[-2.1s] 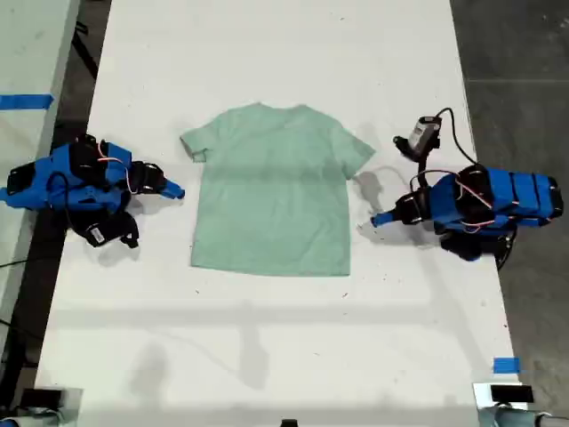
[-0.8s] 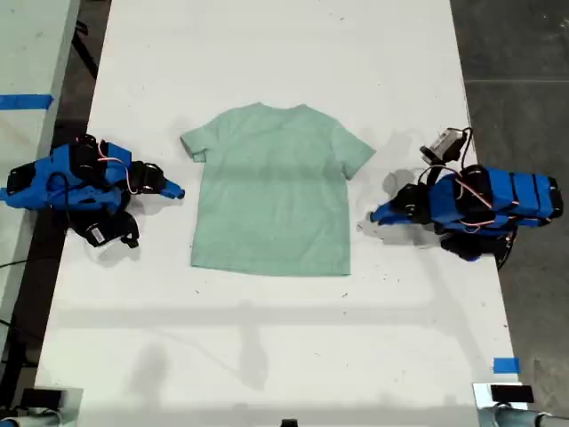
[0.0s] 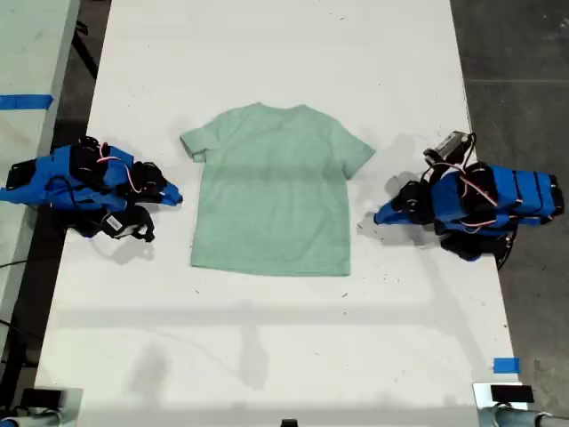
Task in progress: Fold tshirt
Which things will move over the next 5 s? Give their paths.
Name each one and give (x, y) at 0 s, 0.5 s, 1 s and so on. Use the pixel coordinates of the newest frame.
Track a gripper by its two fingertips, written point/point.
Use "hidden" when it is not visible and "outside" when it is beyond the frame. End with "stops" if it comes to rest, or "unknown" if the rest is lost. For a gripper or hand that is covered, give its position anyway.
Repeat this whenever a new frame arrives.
left gripper: (181, 199)/(177, 204) (178, 165)/(172, 169) (177, 150)/(172, 154) (176, 135)/(172, 140) (176, 127)/(173, 132) (179, 129)/(175, 134) (181, 131)/(177, 137) (182, 134)/(178, 139) (182, 135)/(179, 141) (190, 132)/(177, 139) (211, 123)/(173, 133)
right gripper: (374, 217)/(378, 223) (374, 181)/(378, 186) (366, 162)/(380, 168) (357, 143)/(382, 150) (350, 141)/(380, 147) (356, 154)/(374, 158) (362, 149)/(366, 152) (330, 144)/(334, 147) (283, 150)/(299, 153) (275, 158)/(310, 162) (303, 167)/(340, 170)

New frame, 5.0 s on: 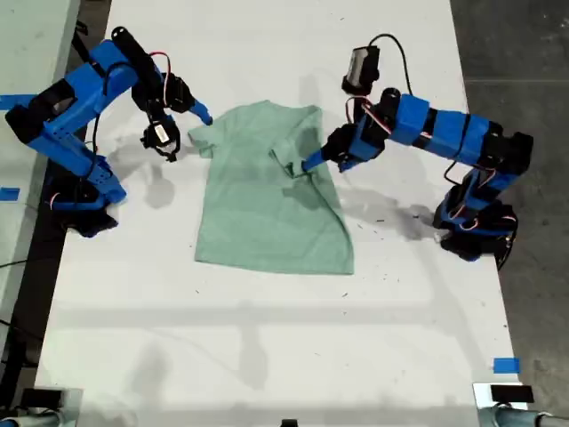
left gripper: (211, 123)/(173, 133) (219, 139)/(191, 149) (200, 144)/(192, 149) (227, 148)/(223, 151) (265, 151)/(261, 154) (252, 163)/(243, 165) (225, 177)/(211, 177) (198, 191)/(179, 189) (192, 196)/(174, 194) stops
right gripper: (303, 167)/(340, 170) (309, 172)/(345, 176) (323, 176)/(358, 181) (330, 180)/(364, 185) (336, 183)/(368, 189) (336, 195)/(369, 198) (336, 208)/(370, 208) (335, 222)/(371, 219) (330, 236)/(358, 230) (343, 235)/(352, 234) (315, 236)/(319, 236)

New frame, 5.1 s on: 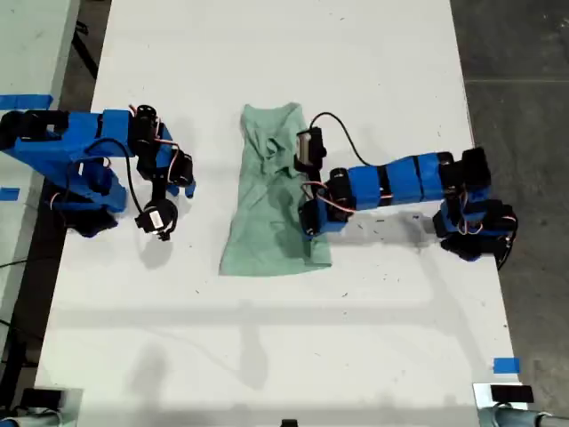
left gripper: (191, 197)/(175, 195) (192, 197)/(175, 195) (196, 203)/(179, 199) (219, 225)/(188, 218) (233, 243)/(206, 232) (221, 237)/(211, 235) (256, 236)/(249, 236) (248, 229)/(233, 227) (228, 222)/(201, 215) (193, 213)/(163, 214) (229, 220)/(197, 217)
right gripper: (307, 237)/(311, 237) (269, 250)/(300, 244) (295, 246)/(331, 236) (308, 246)/(343, 235) (308, 247)/(343, 236) (309, 248)/(343, 237) (311, 247)/(345, 238) (330, 238)/(365, 234) (353, 227)/(390, 230) (363, 229)/(397, 233) (331, 232)/(367, 232)

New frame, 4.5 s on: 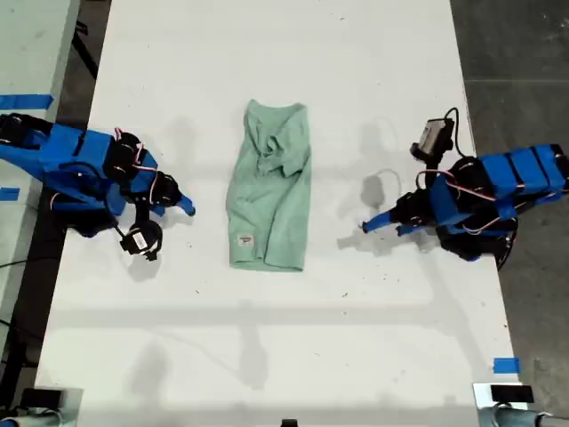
mint green t-shirt: (271, 188) (271, 188) (271, 188) (273, 187) (277, 205) (281, 222) (283, 206) (286, 171) stops
left gripper: (193, 213)/(163, 214) (229, 220)/(197, 217) (260, 229)/(226, 225) (262, 238)/(245, 236) (253, 256)/(245, 255) (248, 265)/(244, 265) (259, 219)/(254, 220) (261, 151)/(256, 153) (256, 132)/(240, 131) (215, 158)/(193, 154) (185, 196)/(173, 196)
right gripper: (363, 229)/(397, 233) (331, 232)/(367, 232) (290, 243)/(327, 237) (280, 253)/(303, 244) (294, 269)/(305, 264) (306, 276)/(310, 276) (303, 231)/(307, 232) (311, 169)/(314, 171) (314, 159)/(335, 157) (344, 180)/(367, 180) (368, 213)/(379, 218)

